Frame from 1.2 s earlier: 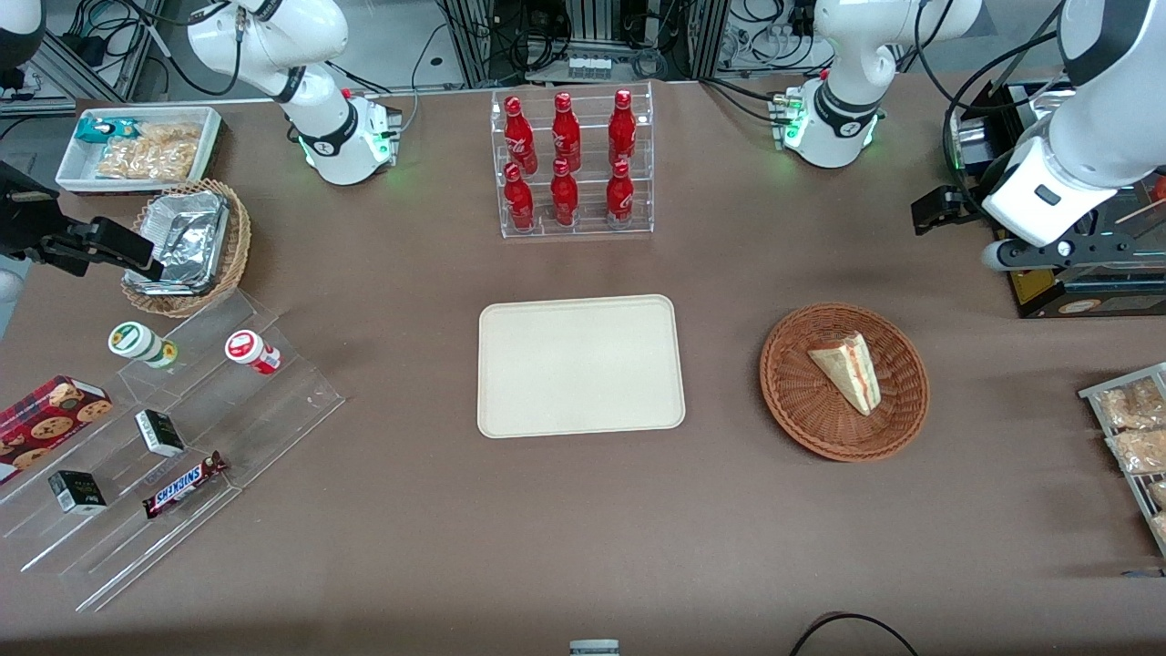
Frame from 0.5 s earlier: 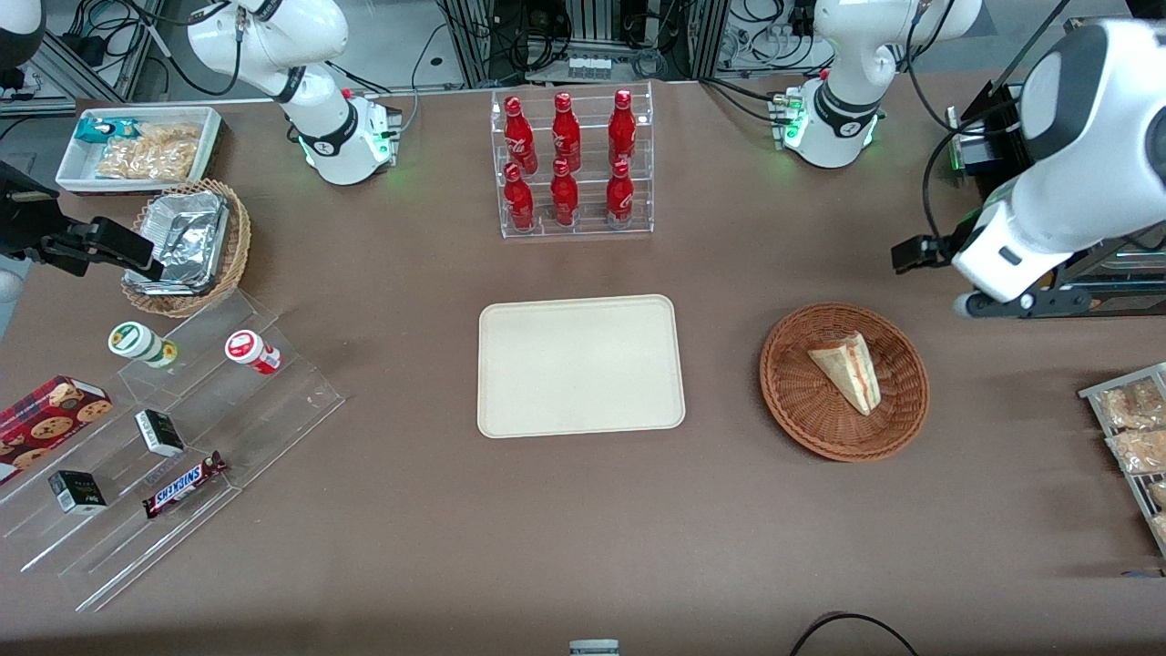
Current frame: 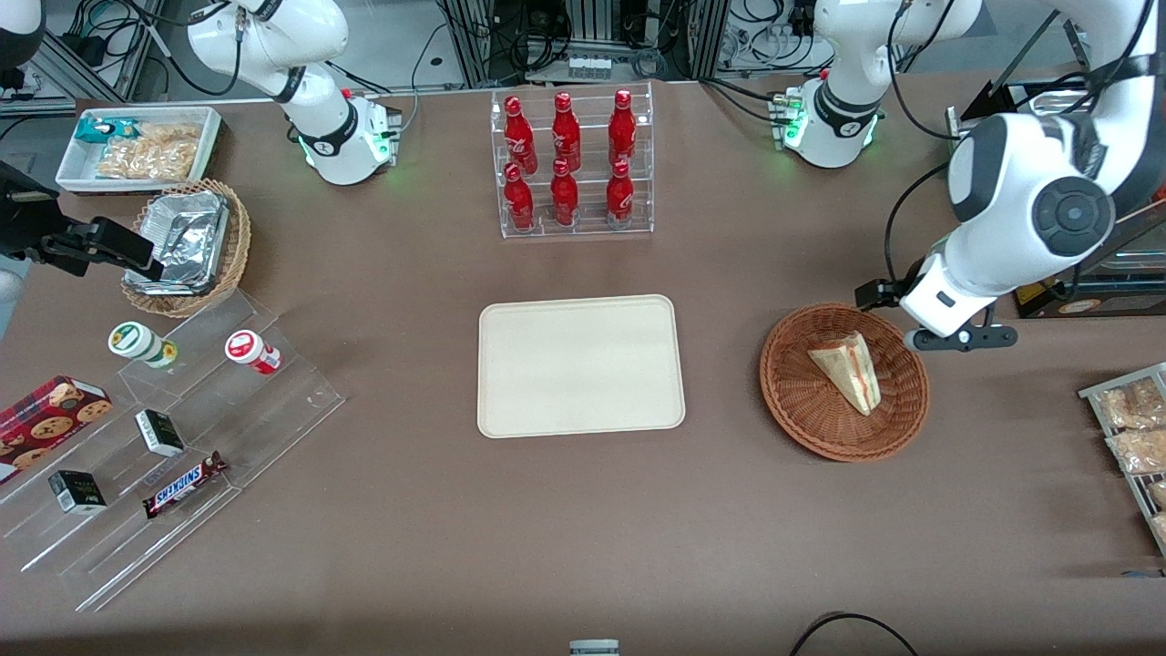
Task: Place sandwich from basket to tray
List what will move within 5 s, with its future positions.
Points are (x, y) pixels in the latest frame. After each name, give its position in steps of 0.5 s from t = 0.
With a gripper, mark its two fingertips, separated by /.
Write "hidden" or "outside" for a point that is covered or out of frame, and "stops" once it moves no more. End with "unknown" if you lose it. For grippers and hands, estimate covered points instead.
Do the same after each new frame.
triangular sandwich: (847, 370) (847, 370) (847, 370) (847, 369) (847, 368) (839, 364) (769, 363) hidden hidden (584, 366) (581, 368)
gripper: (866, 306)/(924, 302) (847, 324)/(900, 321) (842, 353)/(885, 331) (837, 362)/(870, 331) (836, 369)/(860, 346) (839, 355)/(851, 346) (771, 342)/(779, 340) (688, 350)/(696, 349) (616, 349)/(624, 347) (580, 349)/(588, 347) (564, 355)/(591, 349)

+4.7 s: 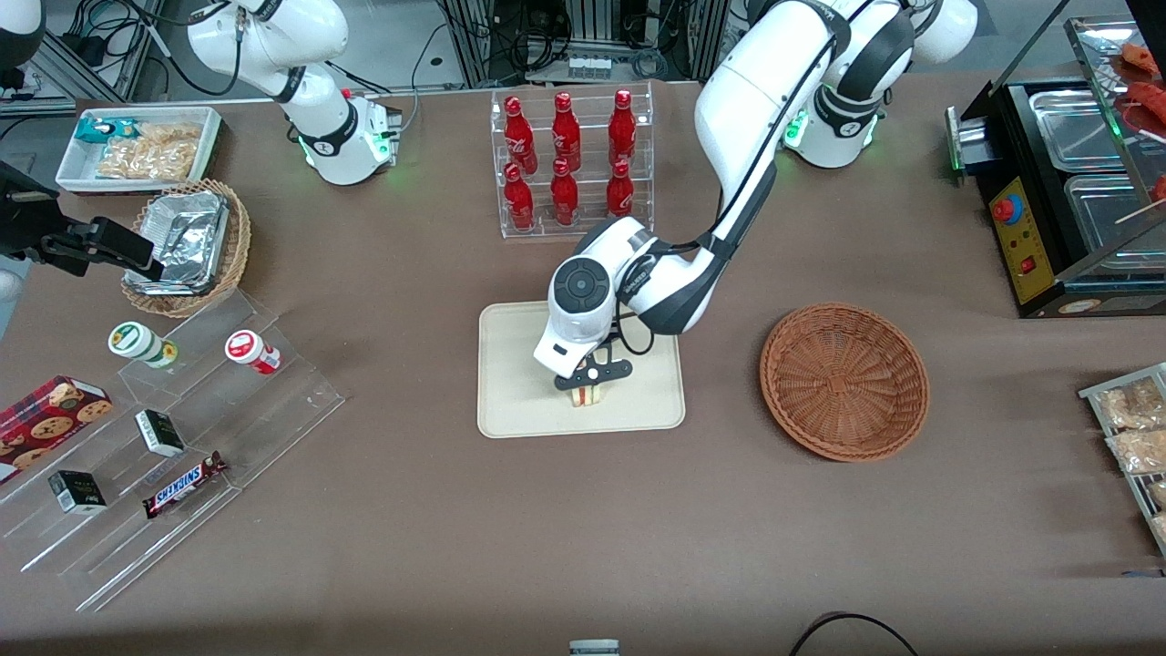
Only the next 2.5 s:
gripper: (578, 351)/(586, 349) (561, 354)/(602, 345) (638, 359)/(691, 345) (750, 359)/(807, 350) (834, 321)/(897, 319) (920, 266)/(991, 268)

